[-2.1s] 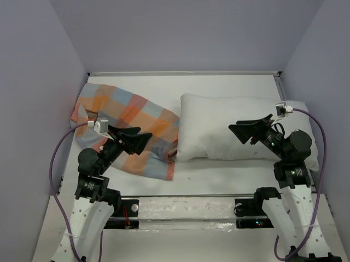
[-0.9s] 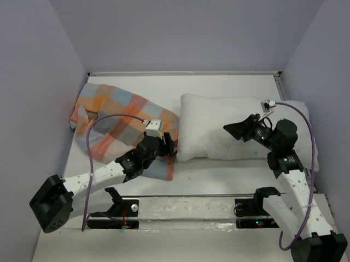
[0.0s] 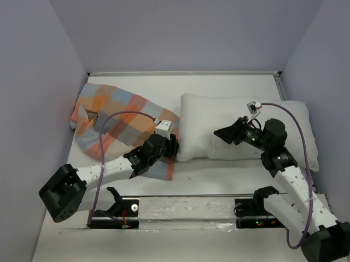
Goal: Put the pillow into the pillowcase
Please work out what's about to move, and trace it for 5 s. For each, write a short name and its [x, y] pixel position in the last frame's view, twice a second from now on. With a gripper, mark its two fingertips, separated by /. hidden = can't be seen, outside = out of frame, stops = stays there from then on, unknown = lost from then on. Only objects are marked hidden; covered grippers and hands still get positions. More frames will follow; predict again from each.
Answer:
white pillow: [246, 130] [246, 130] [246, 130] [246, 130] [246, 130] [246, 130] [246, 130] [246, 129] [246, 127] [258, 138] [245, 141]
robot's left gripper: [170, 143]/[178, 145] [168, 139]/[168, 139] [156, 123]/[156, 123] [148, 120]/[148, 120] [128, 113]/[128, 113] [140, 127]/[140, 127] [150, 119]/[150, 119] [162, 113]/[162, 113] [158, 107]/[158, 107] [159, 100]/[159, 100] [161, 100]/[161, 100]
robot's right gripper: [213, 132]/[217, 131] [198, 139]/[201, 137] [169, 129]/[179, 120] [161, 122]/[162, 120] [141, 83]/[141, 83] [158, 100]/[158, 100] [167, 94]/[177, 86] [192, 97]/[208, 87] [194, 103]/[194, 103] [221, 107]/[221, 107] [193, 138]/[193, 138]

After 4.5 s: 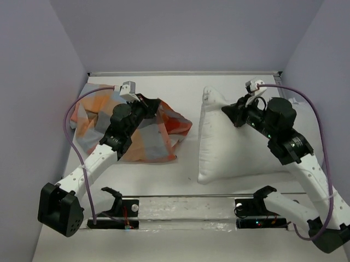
white pillow: [258, 138] [245, 141] [234, 144] [230, 147] [227, 139] [226, 131] [230, 130] [230, 130] [231, 128] [237, 128] [242, 129]
checked orange and blue pillowcase: [128, 124] [125, 124] [122, 124] [121, 123] [121, 122] [123, 119] [125, 117] [124, 117] [126, 115] [130, 114] [134, 114]
robot's left gripper: [159, 100]/[159, 100] [161, 100]/[161, 100] [163, 113]/[163, 113] [163, 109]/[163, 109] [170, 124]/[170, 124] [163, 127]/[163, 127] [149, 142]/[161, 141] [158, 135]/[164, 134] [159, 134]/[159, 134] [163, 145]/[163, 145] [176, 140]/[176, 140]
robot's right gripper: [221, 107]/[221, 107] [193, 138]/[193, 138] [178, 122]/[178, 122] [176, 136]/[176, 136] [177, 111]/[177, 111] [179, 100]/[179, 100] [185, 95]/[185, 95] [183, 99]/[183, 99] [192, 90]/[192, 90] [200, 85]/[200, 85] [202, 83]/[202, 83]

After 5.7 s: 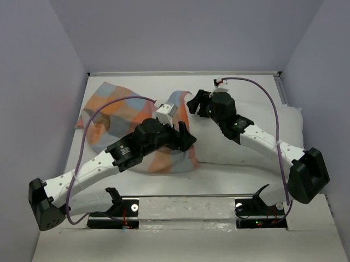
white pillow: [241, 134] [242, 133] [242, 133] [242, 133] [241, 132] [242, 133] [239, 136] [235, 140] [234, 143] [235, 139] [236, 138]
checked orange and blue pillowcase: [138, 129] [139, 129] [139, 129] [139, 129] [139, 129] [140, 130] [139, 123] [139, 118] [143, 132] [142, 124] [143, 121]
robot's left gripper: [181, 134]/[195, 139] [172, 102]/[186, 104] [178, 96]/[186, 97] [180, 96]/[187, 97] [184, 98]/[184, 98] [183, 94]/[183, 94] [201, 92]/[201, 92] [203, 94]/[203, 94] [205, 96]/[205, 96] [180, 112]/[193, 113] [180, 145]/[192, 148]
robot's right gripper: [189, 102]/[201, 104] [203, 109]/[216, 110] [204, 116]/[216, 115] [203, 117]/[215, 116] [196, 116]/[213, 112] [196, 113]/[196, 113] [186, 120]/[186, 120] [180, 116]/[180, 116] [188, 118]/[188, 118] [196, 103]/[196, 103] [197, 100]/[202, 101]

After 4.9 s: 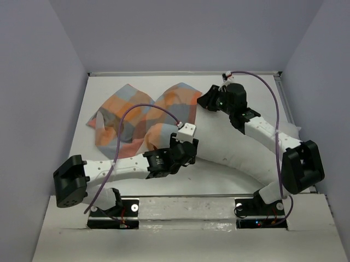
white pillow: [236, 138] [236, 138] [234, 138] [225, 139] [219, 133] [217, 129] [217, 130] [217, 131] [217, 131] [218, 133] [221, 136]
checked orange and blue pillowcase: [143, 121] [143, 121] [142, 122] [139, 125] [144, 128] [139, 143] [141, 144] [140, 144] [140, 145] [140, 145] [144, 153]
robot's left gripper: [181, 145]/[193, 149] [182, 142]/[185, 143] [186, 138]/[186, 138] [197, 136]/[197, 136] [199, 141]/[199, 141] [190, 157]/[202, 159] [170, 103]/[182, 103] [171, 106]/[180, 106] [174, 103]/[174, 103] [176, 99]/[176, 99] [191, 97]/[191, 97]
robot's right gripper: [197, 100]/[200, 100] [201, 113]/[211, 113] [198, 132]/[213, 127] [193, 121]/[193, 121] [202, 115]/[202, 115] [190, 116]/[190, 116] [193, 127]/[193, 127] [190, 131]/[190, 131] [184, 132]/[193, 130] [185, 111]/[196, 102] [186, 123]/[186, 123]

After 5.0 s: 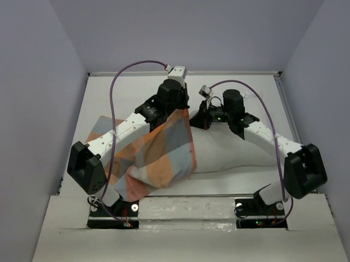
white pillow: [221, 136] [224, 141] [225, 143] [227, 141] [225, 137] [222, 137] [221, 137] [215, 133] [203, 131] [197, 137] [204, 138]
checked orange and blue pillowcase: [144, 153] [143, 129] [144, 128] [143, 127] [142, 124] [142, 124] [142, 123] [139, 127] [130, 138] [125, 139] [134, 120]
robot's left gripper: [189, 97]/[189, 97] [219, 101]/[219, 101] [203, 108]/[203, 108] [199, 126]/[207, 127] [172, 150]/[180, 150] [173, 152]/[182, 153] [181, 147]/[181, 147] [191, 145]/[191, 145] [194, 146]/[194, 146] [179, 125]/[179, 125] [174, 96]/[188, 96]
robot's right gripper: [186, 124]/[186, 124] [188, 112]/[188, 112] [201, 115]/[201, 115] [199, 103]/[199, 103] [205, 91]/[216, 93] [190, 141]/[205, 135] [200, 143]/[200, 143] [200, 120]/[200, 120] [188, 125]/[188, 125] [169, 133]/[169, 133] [187, 120]/[187, 120]

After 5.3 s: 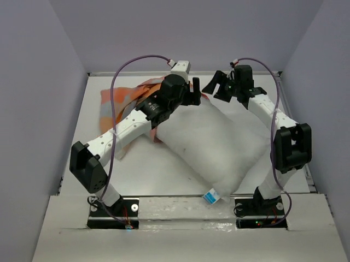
white pillow: [208, 139] [209, 138] [209, 138] [207, 139] [201, 140] [196, 142] [197, 146] [204, 148] [211, 149] stops
checked orange and blue pillowcase: [139, 109] [142, 108] [142, 108] [142, 109] [141, 112] [141, 115] [144, 121] [153, 128] [159, 130] [159, 128] [157, 126]
robot's left gripper: [183, 92]/[200, 94] [162, 113]/[173, 114] [164, 110]/[175, 113] [159, 104]/[167, 105] [167, 106]/[167, 106] [190, 113]/[190, 113] [186, 132]/[189, 133] [129, 118]/[148, 112] [120, 135]/[134, 129] [118, 119]/[118, 119] [106, 68]/[125, 62]
robot's right gripper: [202, 91]/[213, 96] [193, 125]/[193, 125] [191, 134]/[198, 131] [187, 139]/[198, 133] [180, 130]/[186, 126] [190, 115]/[190, 115] [180, 120]/[180, 120] [192, 129]/[192, 129] [195, 130]/[195, 130] [197, 131]/[197, 131] [189, 139]/[189, 139]

